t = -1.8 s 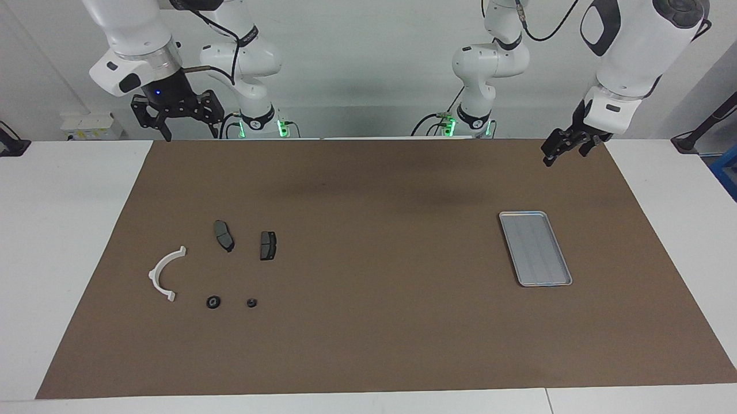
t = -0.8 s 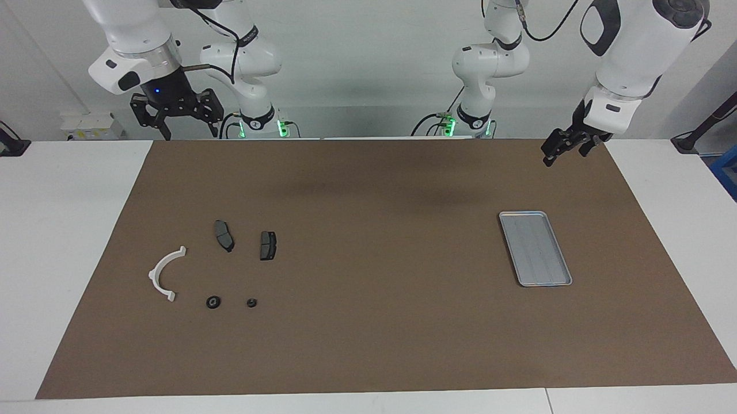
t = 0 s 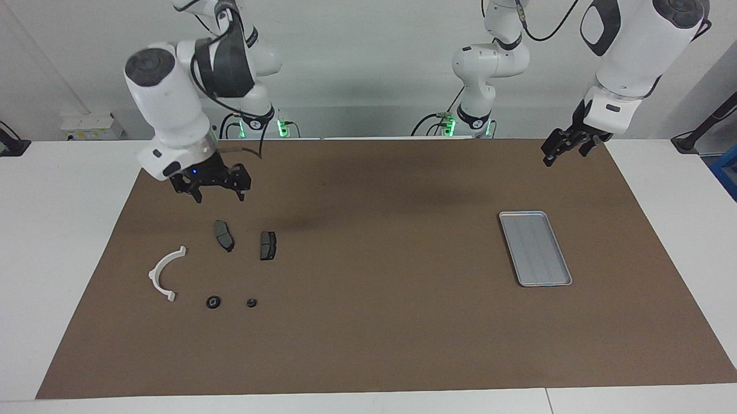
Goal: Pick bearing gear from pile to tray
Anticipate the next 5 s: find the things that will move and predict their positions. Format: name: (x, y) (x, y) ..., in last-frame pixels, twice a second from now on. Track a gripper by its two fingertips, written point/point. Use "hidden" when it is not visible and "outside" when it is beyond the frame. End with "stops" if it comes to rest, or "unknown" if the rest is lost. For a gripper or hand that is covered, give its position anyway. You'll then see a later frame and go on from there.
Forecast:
small black bearing gear: (251, 302) (251, 302) (251, 302) hidden hidden hidden hidden hidden hidden (417, 214) (420, 219)
robot's right gripper: (202, 201)/(241, 199) (222, 263)/(258, 264) (230, 293)/(265, 296) (235, 304)/(267, 309) (237, 304)/(263, 310) (237, 301)/(263, 307) (244, 301)/(258, 305) (247, 302)/(255, 304) (256, 266)/(265, 268) (376, 214)/(384, 218) (418, 224)/(424, 228)

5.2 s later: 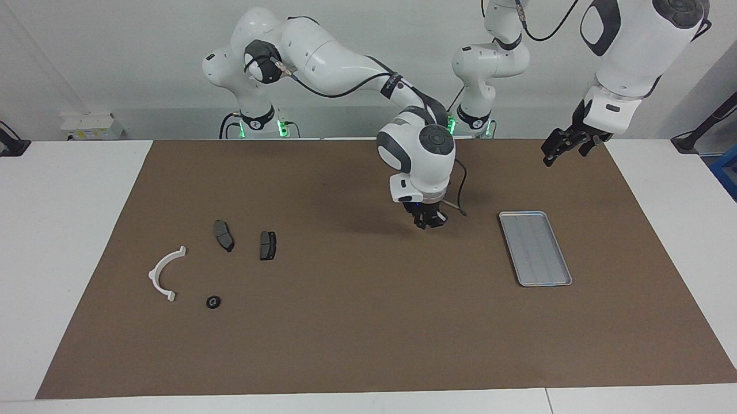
small black bearing gear: (424, 224) (423, 238) (418, 238) (418, 238) hidden hidden hidden (439, 234) (516, 222) (526, 221) (523, 223)
larger black bearing gear: (213, 302) (213, 302) (213, 302) (213, 302) (213, 302) (213, 302) (213, 302) (213, 302) (213, 302) (221, 290) (340, 238)
robot's left gripper: (550, 163)/(582, 153) (549, 163)/(582, 153) (521, 188)/(548, 175) (422, 249)/(447, 234) (414, 253)/(438, 239) (407, 246)/(429, 233) (411, 244)/(422, 238) (442, 238)/(449, 234) (527, 223)/(535, 221) (526, 222)/(533, 221) (522, 224)/(529, 222)
robot's right gripper: (417, 233)/(424, 238) (415, 236)/(425, 243) (348, 232)/(378, 248) (219, 279)/(257, 279) (191, 295)/(228, 293) (192, 304)/(228, 301) (194, 305)/(229, 303) (196, 307)/(225, 304) (201, 307)/(223, 305) (208, 300)/(221, 299) (327, 232)/(340, 236)

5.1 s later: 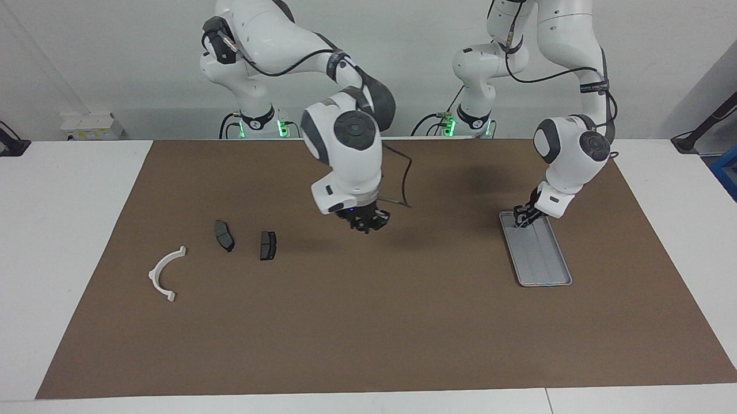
larger black bearing gear: (367, 227) (410, 241) (410, 246) (407, 246) (404, 246) (403, 246) (402, 246) (432, 245) (520, 240) (539, 246) (535, 251)
robot's left gripper: (521, 224)/(530, 222) (518, 225)/(544, 219) (502, 229)/(528, 221) (469, 229)/(494, 220) (405, 254)/(429, 240) (401, 257)/(423, 244) (398, 255)/(417, 242) (411, 252)/(419, 246) (526, 245)/(536, 241) (542, 252)/(552, 249) (534, 256)/(544, 253)
robot's right gripper: (352, 227)/(365, 231) (400, 243)/(410, 248) (399, 247)/(410, 252) (361, 249)/(391, 264) (287, 255)/(324, 264) (245, 265)/(282, 271) (220, 259)/(260, 258) (181, 198)/(224, 196) (173, 150)/(217, 148) stops

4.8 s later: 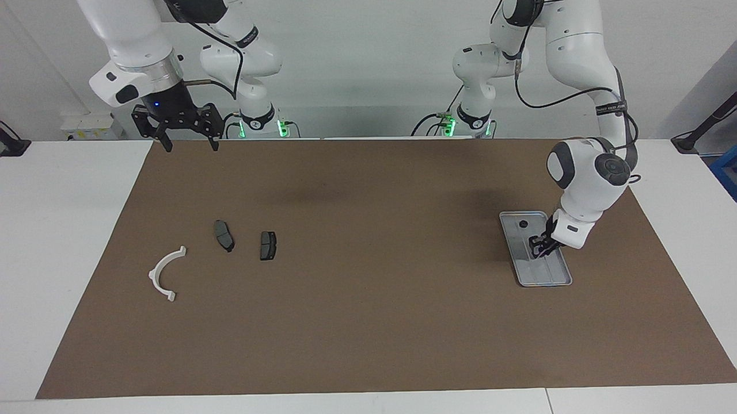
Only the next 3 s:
robot's left gripper: (538, 255)/(548, 252) (533, 256)/(544, 253) (550, 233)/(578, 224) (571, 180)/(602, 170) (554, 181)/(586, 173) (550, 171)/(583, 164) (548, 166)/(581, 158)

